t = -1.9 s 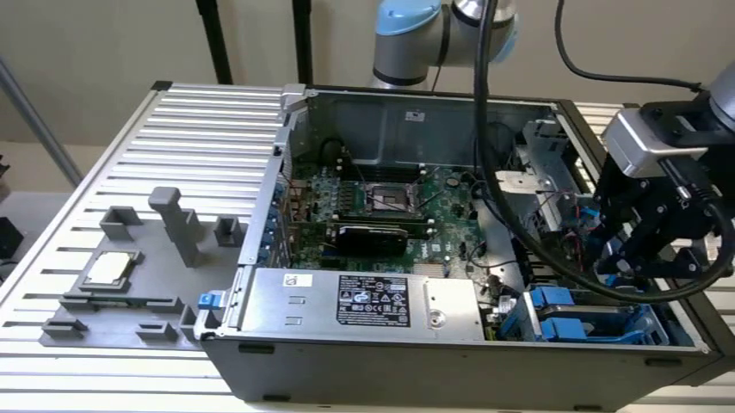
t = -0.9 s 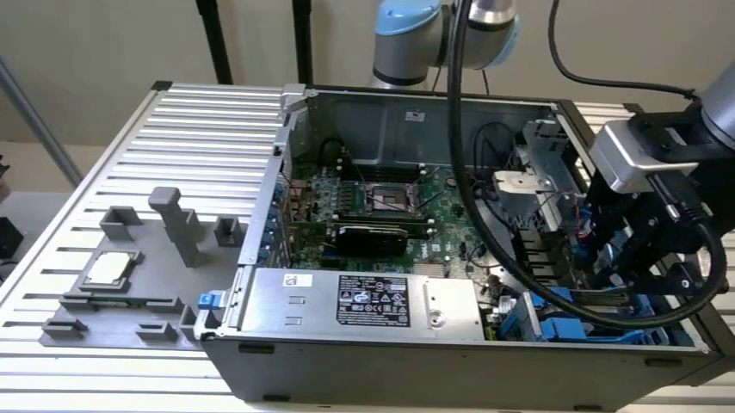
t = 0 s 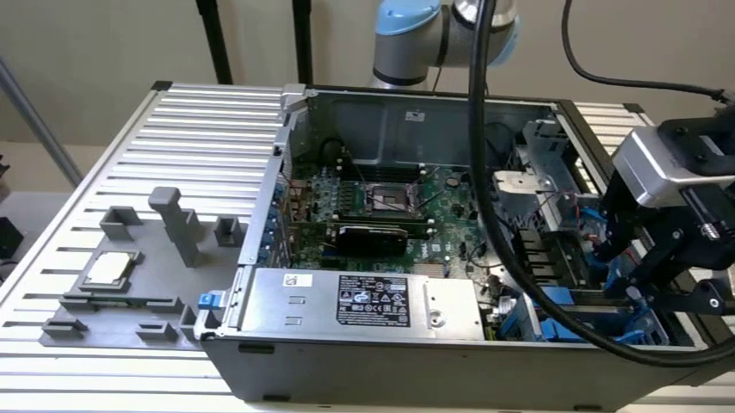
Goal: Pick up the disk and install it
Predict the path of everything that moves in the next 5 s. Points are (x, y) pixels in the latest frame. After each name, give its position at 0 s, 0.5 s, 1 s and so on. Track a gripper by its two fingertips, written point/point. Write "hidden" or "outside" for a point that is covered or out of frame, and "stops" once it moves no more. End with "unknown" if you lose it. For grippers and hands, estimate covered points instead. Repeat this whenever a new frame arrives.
gripper: (603, 230)/(648, 314) (618, 235)/(665, 321) (624, 235)/(672, 320) (624, 236)/(674, 322) (626, 238)/(677, 323) (643, 284)/(643, 284) (643, 284)/(643, 284) (643, 284)/(643, 284) (643, 283)/(643, 283) (638, 277)/(638, 277) (629, 270)/(629, 270)

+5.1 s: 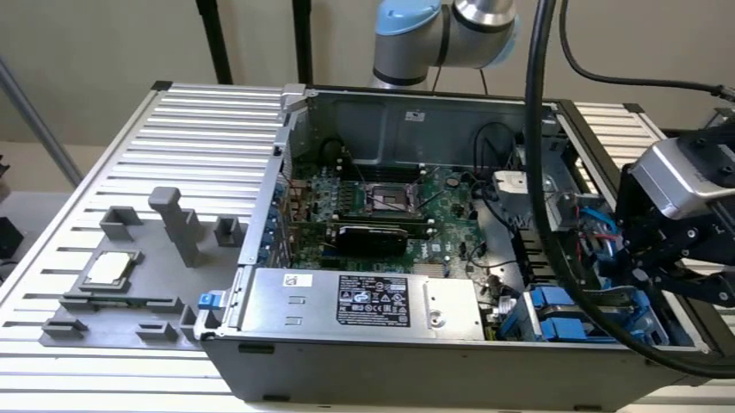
gripper: (626, 269)/(626, 269) (619, 268)/(619, 268) (614, 268)/(614, 268) (612, 269)/(612, 269) (614, 272)/(614, 272) (617, 279)/(617, 279) (618, 283)/(618, 283) stops

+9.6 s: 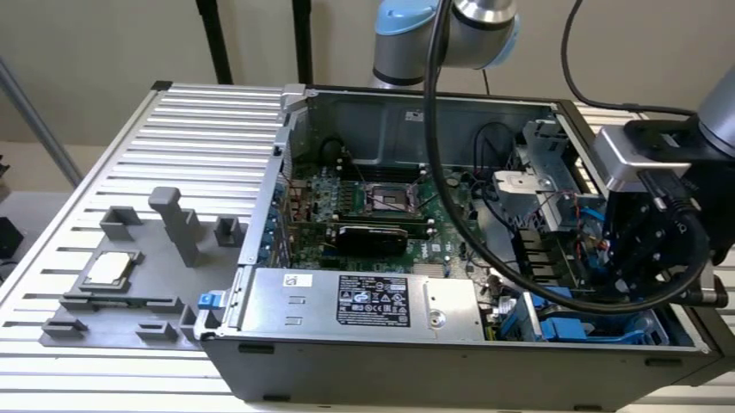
gripper: (615, 287)/(615, 287) (615, 288)/(615, 288) (614, 289)/(614, 289) (613, 290)/(613, 290) (606, 243)/(645, 319) (617, 228)/(660, 306) (626, 216)/(672, 295) (617, 216)/(662, 294) (611, 217)/(655, 295) stops

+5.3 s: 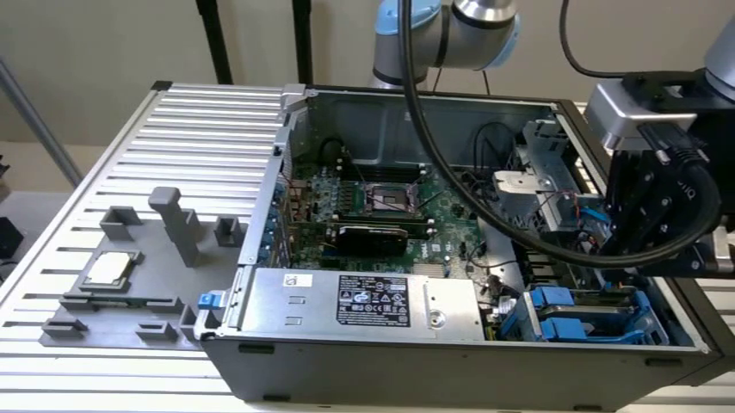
gripper: (607, 222)/(650, 299) (606, 225)/(647, 301) (617, 269)/(617, 269) (612, 270)/(612, 270) (605, 271)/(605, 271) (602, 276)/(602, 276) (600, 280)/(600, 280) stops

